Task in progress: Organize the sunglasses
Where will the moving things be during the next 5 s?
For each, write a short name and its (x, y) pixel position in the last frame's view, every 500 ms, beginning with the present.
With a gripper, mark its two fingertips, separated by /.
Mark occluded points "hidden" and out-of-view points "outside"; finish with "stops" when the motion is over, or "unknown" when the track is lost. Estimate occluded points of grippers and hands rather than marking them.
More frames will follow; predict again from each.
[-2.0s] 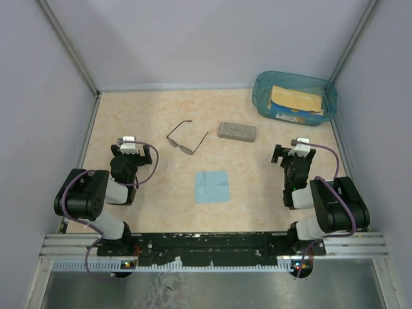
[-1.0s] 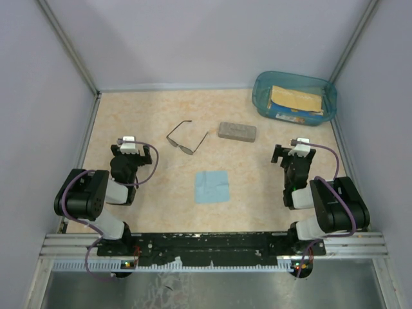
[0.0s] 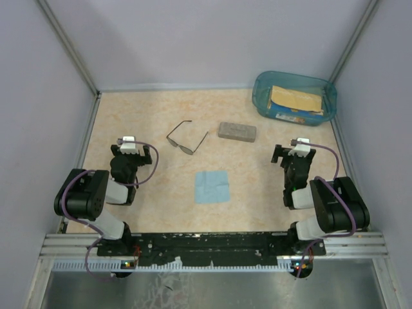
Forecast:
grey glasses case with green lining: (238, 132) (238, 132) (238, 132) (238, 132) (238, 132) (238, 132) (238, 132) (238, 132) (238, 132) (241, 134) (244, 142)
robot's left gripper: (127, 146)/(148, 146) (120, 132)/(140, 128) (135, 143)/(151, 138) (144, 152)/(159, 149) (159, 159)/(174, 159) (165, 155)/(180, 158) (167, 153)/(183, 155) stops
robot's right gripper: (279, 147)/(302, 150) (269, 131)/(291, 134) (260, 145)/(279, 146) (238, 158)/(257, 155) (235, 160)/(253, 156) (242, 132)/(262, 132) (229, 123)/(249, 122) (212, 112)/(230, 110) (206, 118)/(224, 116) (221, 126)/(239, 125) (228, 133)/(247, 133)

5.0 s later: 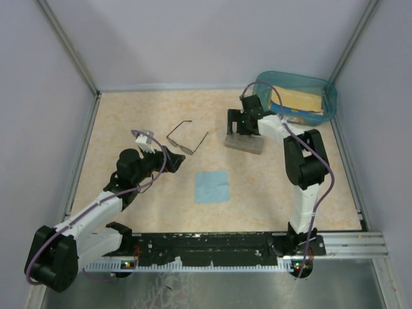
robot's left gripper: (169, 153)/(184, 156) (169, 153)/(185, 156) (169, 153)/(185, 156) (170, 154)/(186, 157) (170, 154)/(186, 157) (170, 154)/(186, 157) (170, 154)/(185, 156) (170, 155)/(186, 157) (170, 155)/(186, 158) (170, 155)/(186, 158) (178, 156)/(194, 158)
robot's right gripper: (228, 133)/(247, 134) (233, 137)/(252, 139) (240, 137)/(260, 138) (242, 135)/(261, 137) (239, 145)/(257, 148) (233, 154)/(252, 153) (233, 151)/(253, 148) (232, 150)/(250, 146) (234, 149)/(248, 146) (234, 149)/(247, 146) (235, 145)/(249, 143)

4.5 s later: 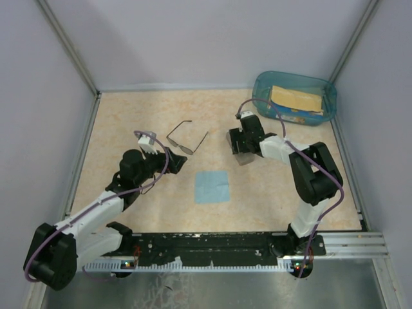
grey glasses case with green lining: (240, 148) (242, 148) (244, 149) (246, 150) (246, 148) (249, 147) (251, 148) (254, 149) (255, 156) stops
robot's left gripper: (170, 155)/(186, 158) (179, 155)/(194, 158) (205, 148)/(221, 152) (216, 153)/(231, 158) (223, 153)/(239, 158) (226, 152)/(242, 156) (225, 152)/(241, 156) (219, 153)/(236, 157) (209, 155)/(227, 160) (205, 154)/(222, 158) (202, 154)/(219, 158)
robot's right gripper: (234, 149)/(247, 146) (235, 145)/(249, 144) (240, 149)/(253, 150) (241, 149)/(253, 152) (241, 148)/(253, 152) (244, 148)/(255, 152) (246, 148)/(256, 152) (249, 148)/(263, 151) (249, 157)/(264, 158) (249, 161)/(264, 161) (244, 157)/(265, 157)

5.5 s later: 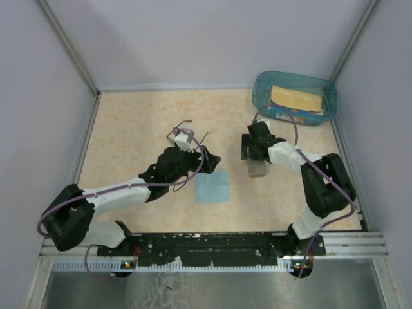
grey glasses case with green lining: (256, 158) (255, 157) (252, 154) (245, 148) (243, 149) (244, 147) (246, 146) stops
robot's left gripper: (202, 154)/(219, 157) (201, 153)/(219, 157) (203, 155)/(220, 159) (212, 154)/(228, 157) (219, 153)/(235, 156) (221, 152)/(237, 155) (222, 151)/(237, 154) (221, 151)/(237, 153) (219, 149)/(235, 151) (215, 153)/(232, 154) (202, 146)/(220, 148)
robot's right gripper: (246, 156)/(263, 156) (248, 157)/(261, 157) (245, 149)/(259, 150) (239, 146)/(252, 147) (237, 146)/(250, 148) (238, 145)/(250, 147) (240, 144)/(252, 147) (242, 144)/(253, 147) (243, 142)/(254, 145) (240, 140)/(249, 143) (247, 141)/(255, 145)

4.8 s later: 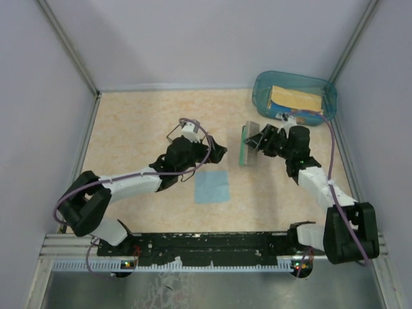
grey glasses case with green lining: (249, 144) (243, 145) (241, 147) (241, 148) (242, 150) (243, 151) (243, 151) (243, 151) (239, 155) (233, 159) (232, 159)
robot's left gripper: (208, 147)/(226, 149) (192, 154)/(210, 157) (190, 156)/(208, 159) (188, 157)/(207, 159) (187, 156)/(206, 158) (187, 156)/(206, 158) (182, 154)/(200, 156) (178, 156)/(197, 157) (175, 156)/(195, 157) (173, 158)/(192, 158) (171, 160)/(190, 161)
robot's right gripper: (246, 141)/(255, 144) (242, 140)/(249, 144) (240, 142)/(246, 146) (241, 142)/(247, 147) (242, 143)/(252, 149) (243, 136)/(259, 138) (243, 135)/(259, 135) (239, 135)/(253, 134) (227, 141)/(240, 138) (215, 147)/(229, 143) (208, 146)/(222, 141)

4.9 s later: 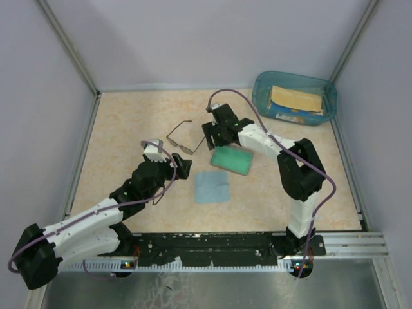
robot's left gripper: (171, 160)/(190, 160) (174, 166)/(193, 167) (179, 171)/(198, 173) (178, 168)/(197, 169) (177, 168)/(196, 170) (177, 169)/(196, 170) (178, 170)/(197, 172) (185, 175)/(203, 179) (194, 172)/(211, 177) (199, 172)/(213, 177) (202, 174)/(212, 177)
robot's right gripper: (209, 146)/(222, 141) (215, 138)/(230, 133) (222, 172)/(231, 169) (217, 190)/(225, 187) (215, 194)/(223, 191) (214, 201)/(222, 198) (218, 207)/(227, 204) (220, 187)/(235, 183) (229, 177)/(245, 175) stops

